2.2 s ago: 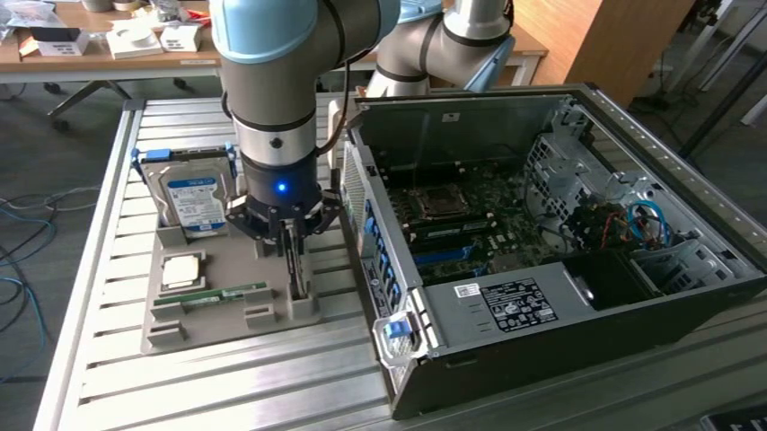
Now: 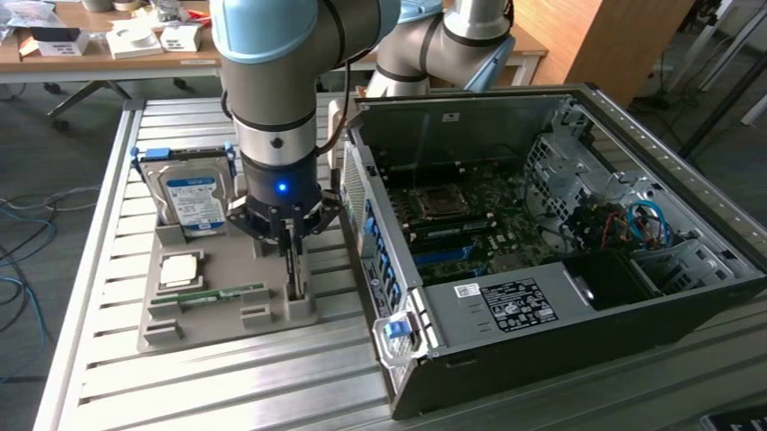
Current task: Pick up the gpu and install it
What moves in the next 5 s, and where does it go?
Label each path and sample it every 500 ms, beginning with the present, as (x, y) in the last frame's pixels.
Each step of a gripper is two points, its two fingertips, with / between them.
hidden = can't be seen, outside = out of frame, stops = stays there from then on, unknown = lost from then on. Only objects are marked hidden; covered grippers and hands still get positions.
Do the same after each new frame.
graphics card with black fan: (292, 255) (292, 255) (292, 255) (292, 253) (291, 249) (289, 241) (289, 233) (288, 223) (287, 214) (287, 204) (286, 194)
gripper: (297, 251)/(284, 252) (297, 251)/(284, 252) (297, 251)/(284, 252) (296, 248)/(283, 249) (296, 242)/(283, 243) (295, 235)/(282, 236) (295, 227)/(281, 228) (294, 219)/(280, 220) (294, 210)/(279, 211) (293, 200)/(279, 201) (292, 188)/(277, 189)

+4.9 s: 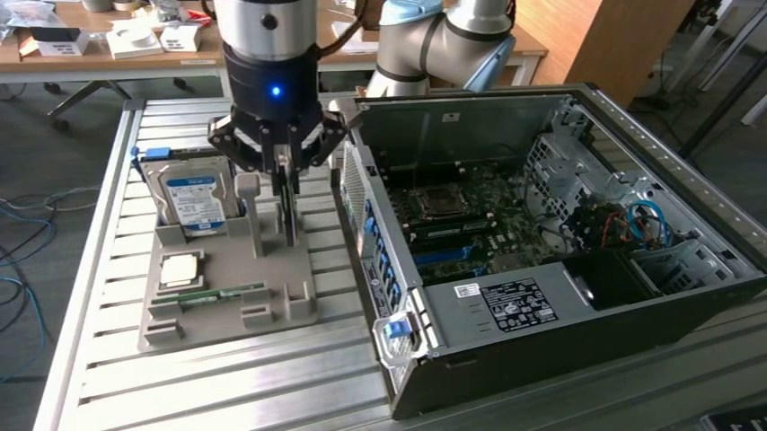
graphics card with black fan: (286, 196) (285, 182) (285, 170) (284, 158) (284, 147) (289, 141) (295, 137) (301, 132) (313, 130) (330, 128) (346, 127)
gripper: (292, 190)/(278, 192) (292, 177)/(276, 178) (291, 167)/(276, 168) (291, 156)/(275, 157) (291, 147)/(274, 148) (291, 141)/(275, 142) (293, 132)/(276, 133) (293, 128)/(276, 128) (316, 126)/(300, 126) (332, 124)/(316, 125) (349, 123)/(333, 124)

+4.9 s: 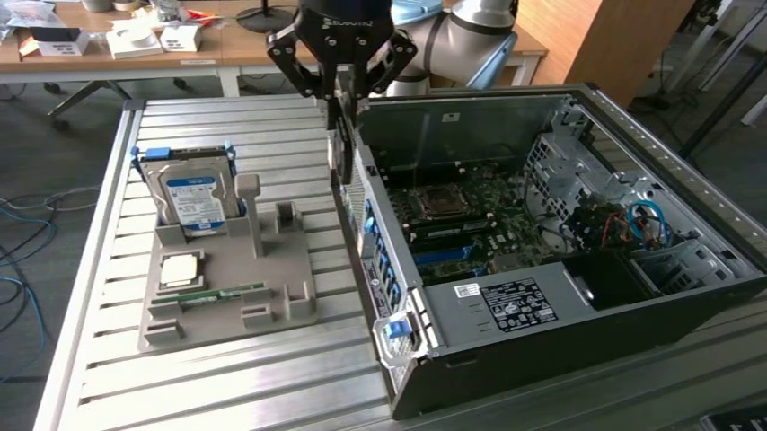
graphics card with black fan: (343, 127) (359, 127) (375, 126) (389, 124) (404, 123) (418, 122) (431, 121) (444, 120) (456, 119) (467, 119) (479, 118)
gripper: (346, 123)/(330, 124) (362, 122)/(347, 123) (377, 121)/(362, 122) (392, 120)/(377, 120) (407, 119)/(392, 119) (421, 118)/(406, 118) (434, 117)/(420, 117) (447, 116)/(434, 116) (460, 115)/(446, 115) (471, 114)/(458, 114) (483, 113)/(470, 113)

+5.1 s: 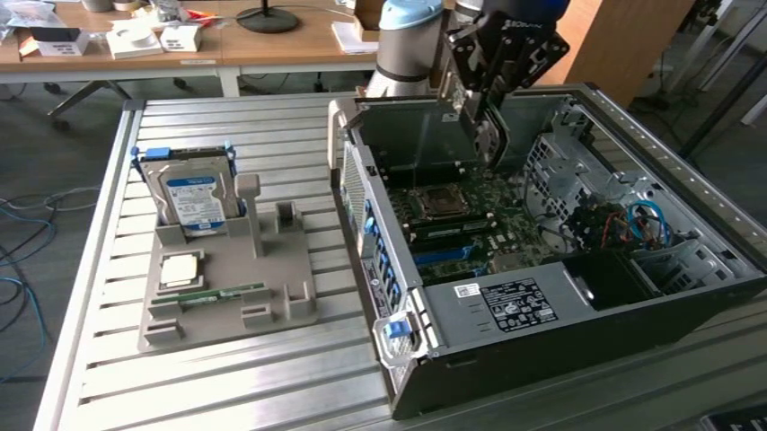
graphics card with black fan: (482, 117) (493, 116) (504, 116) (514, 115) (519, 114) (525, 114) stops
gripper: (486, 113)/(473, 113) (499, 112)/(486, 112) (512, 111)/(499, 111) (523, 110)/(511, 110) (534, 109)/(522, 109) (541, 108)/(530, 109) (543, 108)/(531, 109) (543, 109)/(531, 109) stops

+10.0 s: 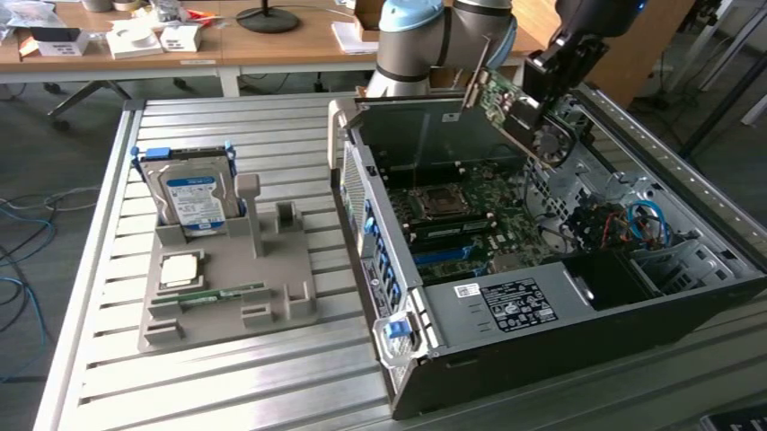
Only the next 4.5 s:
graphics card with black fan: (523, 119) (520, 119) (518, 119) (515, 120) (514, 121) (513, 121) stops

